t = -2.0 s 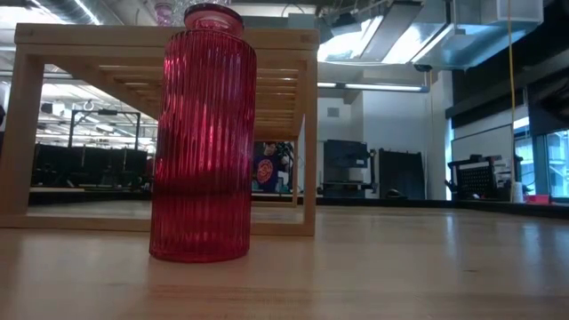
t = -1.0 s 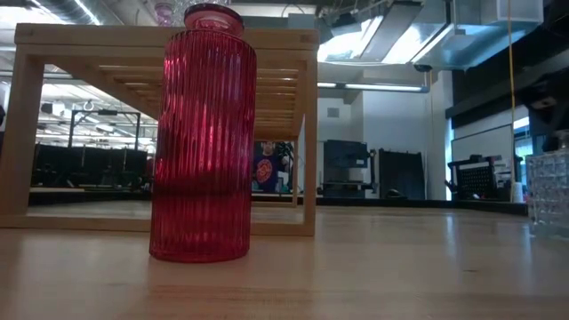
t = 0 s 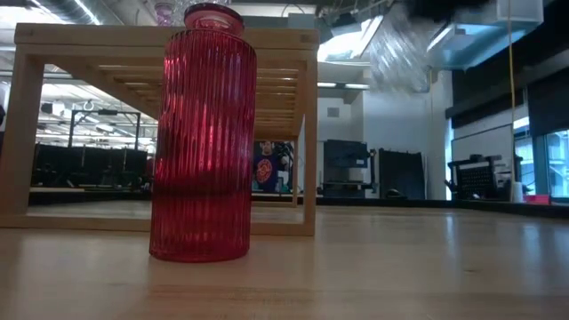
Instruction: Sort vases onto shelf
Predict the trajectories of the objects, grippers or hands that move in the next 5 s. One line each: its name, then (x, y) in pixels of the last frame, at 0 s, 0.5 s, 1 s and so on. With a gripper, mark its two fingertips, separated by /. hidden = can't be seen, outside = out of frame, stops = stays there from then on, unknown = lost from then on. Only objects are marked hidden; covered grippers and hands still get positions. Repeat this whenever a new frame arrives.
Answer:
clear textured glass vase: (399, 48) (322, 3) (269, 2) stops

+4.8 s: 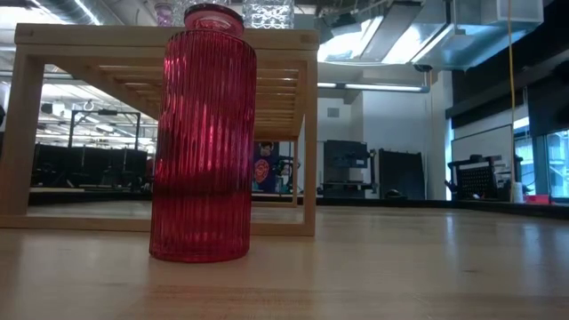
purple glass vase: hidden hidden (413, 122) (342, 42) (287, 13) (271, 11) stops
right gripper: outside outside (382, 83)/(406, 83) (340, 21)/(361, 21) outside outside outside outside outside outside outside

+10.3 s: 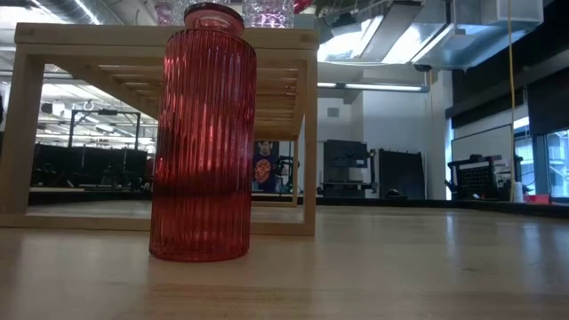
small red glass vase: (299, 0) (295, 6) (285, 14) (265, 23) hidden hidden hidden hidden hidden hidden hidden
right gripper: outside outside outside (241, 7)/(252, 12) (232, 10)/(243, 16) outside outside (265, 13)/(274, 20) (269, 28)/(277, 34) (271, 40)/(280, 45) (271, 45)/(280, 50)

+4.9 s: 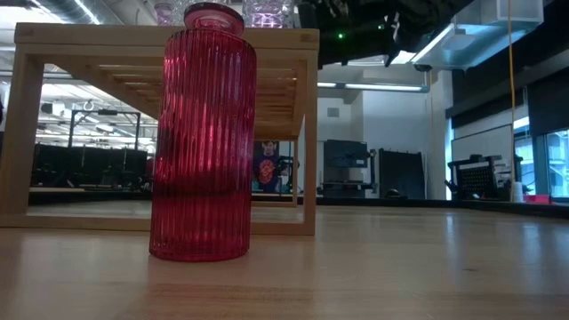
right gripper: (270, 44)/(279, 49) (274, 49)/(285, 53) (279, 54)/(291, 58) (283, 59)/(297, 62) (280, 58)/(294, 61) (276, 53)/(290, 56) outside outside outside outside outside

